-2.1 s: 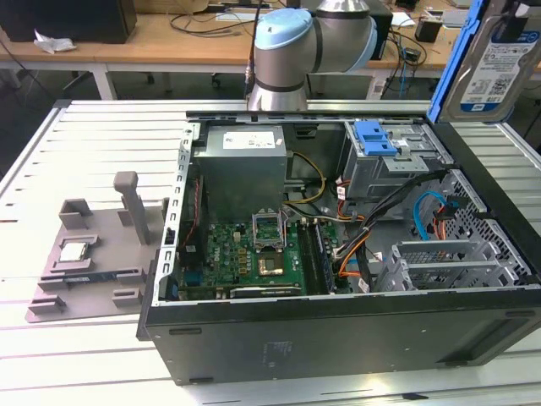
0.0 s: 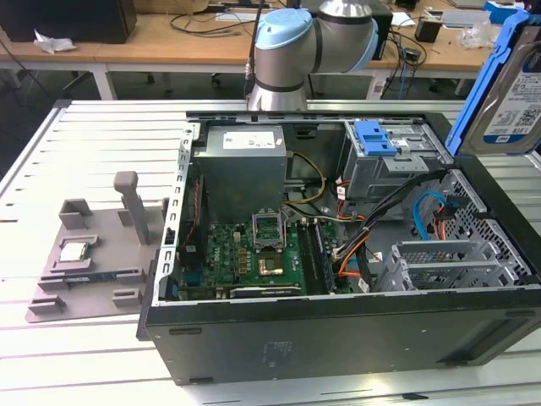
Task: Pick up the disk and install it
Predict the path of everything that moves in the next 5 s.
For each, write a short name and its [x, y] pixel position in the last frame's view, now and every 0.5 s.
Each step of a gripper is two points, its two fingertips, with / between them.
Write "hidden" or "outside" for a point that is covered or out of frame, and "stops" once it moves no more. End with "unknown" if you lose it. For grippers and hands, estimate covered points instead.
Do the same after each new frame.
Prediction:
hard disk in blue caddy: [512, 84] [516, 89] [520, 94] [524, 99] [528, 106] [531, 114] [534, 122] [536, 129] [538, 135] [539, 147] [539, 156]
gripper: [519, 61]/[536, 73] [524, 66]/outside [529, 71]/outside [534, 78]/outside [539, 83]/outside outside outside outside outside outside outside

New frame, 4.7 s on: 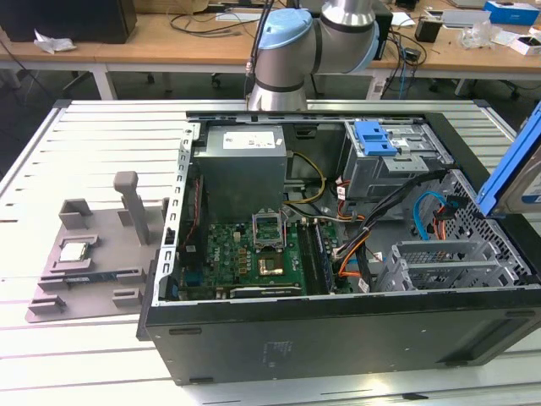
hard disk in blue caddy: [539, 154] [539, 157] [536, 158] [529, 158] [523, 158] [513, 162] [502, 166] [491, 170] [486, 175] [482, 181] [478, 187]
gripper: outside outside outside outside outside outside [530, 133]/outside [513, 139]/[528, 160] [495, 155]/[509, 176] [487, 167]/[500, 188] [486, 168]/[499, 189]

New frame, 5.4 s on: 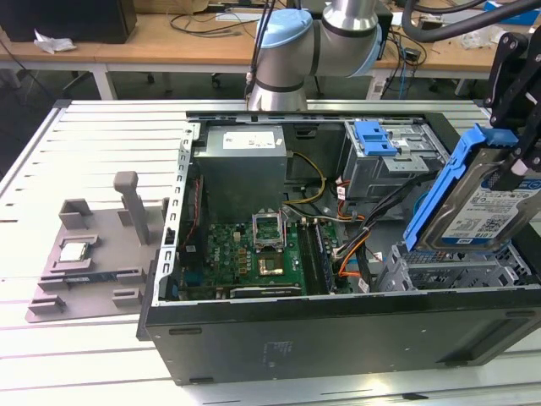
hard disk in blue caddy: [475, 191] [475, 191] [474, 193] [472, 196] [469, 200] [464, 206] [458, 215] [452, 223] [446, 232] [439, 249] [431, 266]
gripper: [486, 168]/[499, 189] [486, 168]/[499, 190] [486, 169]/[498, 190] [483, 173]/[496, 194] [481, 174]/[495, 196] [477, 181]/[490, 202] [469, 192]/[481, 213] [463, 200]/[475, 221] [457, 208]/[469, 229] [454, 213]/[465, 234] [453, 210]/[467, 236]

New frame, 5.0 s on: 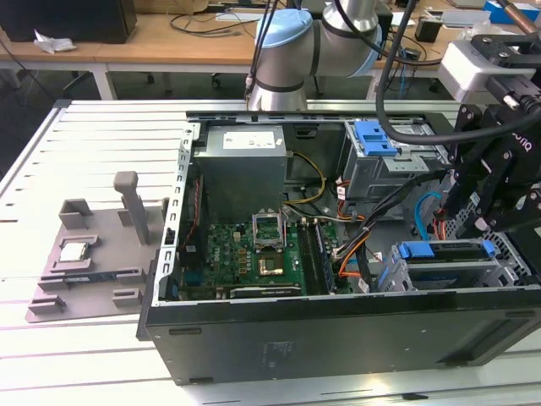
gripper: [453, 210]/[467, 236] [455, 216]/[463, 231] [459, 223]/[459, 224] [459, 223]/[459, 224] [459, 223]/[459, 224] [462, 214]/[462, 215] [467, 208]/[468, 208] [468, 203]/[468, 203] [465, 197]/[465, 197] [463, 193]/[468, 201] [461, 190]/[468, 202]

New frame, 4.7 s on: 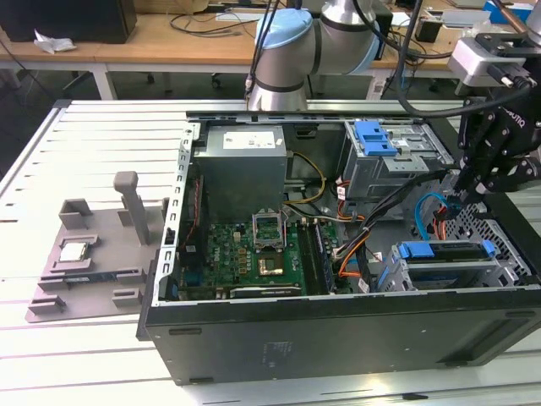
gripper: [461, 191]/[469, 203] [460, 190]/[467, 202] [456, 197]/[463, 209] [455, 199]/[463, 211] [458, 204]/[461, 208] [458, 204]/[461, 208] [461, 209]/[463, 213] [469, 225]/[471, 229] [470, 234]/[473, 239] [466, 240]/[469, 244] [465, 240]/[468, 244]

